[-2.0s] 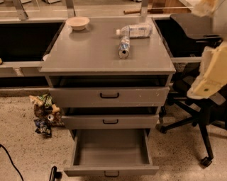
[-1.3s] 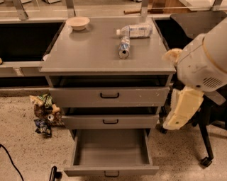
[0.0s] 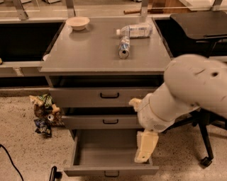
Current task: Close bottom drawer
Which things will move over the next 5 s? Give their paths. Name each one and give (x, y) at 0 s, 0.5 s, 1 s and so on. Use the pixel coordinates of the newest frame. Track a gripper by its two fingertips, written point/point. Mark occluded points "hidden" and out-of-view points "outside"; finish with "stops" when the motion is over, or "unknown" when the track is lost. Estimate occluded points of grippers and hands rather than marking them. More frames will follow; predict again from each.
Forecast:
robot gripper with yellow fingers: (130, 103)/(137, 161) (120, 118)/(127, 171) (115, 125)/(122, 176) (112, 132)/(121, 178) (114, 141)/(124, 180) (115, 147)/(126, 180) (117, 158)/(125, 180) (119, 174)/(126, 180) (121, 180)/(128, 180) (123, 180)/(131, 180) (126, 180)/(133, 180)

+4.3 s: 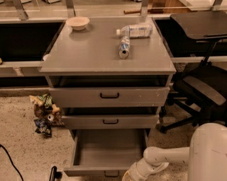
gray drawer with black handle: (111, 153) (111, 153) (111, 153) (111, 153) (111, 153) (111, 151) (111, 147) (111, 145) (111, 143) (111, 143) (111, 141)
robot gripper with yellow fingers: (123, 180)/(130, 180) (125, 180)/(132, 180) (129, 180)/(137, 180) (134, 180)/(140, 180) (135, 180)/(140, 180) (136, 171)/(142, 180) (137, 162)/(145, 180) (139, 159)/(145, 179) (140, 159)/(141, 171) (142, 161)/(143, 165) (144, 156)/(145, 165)

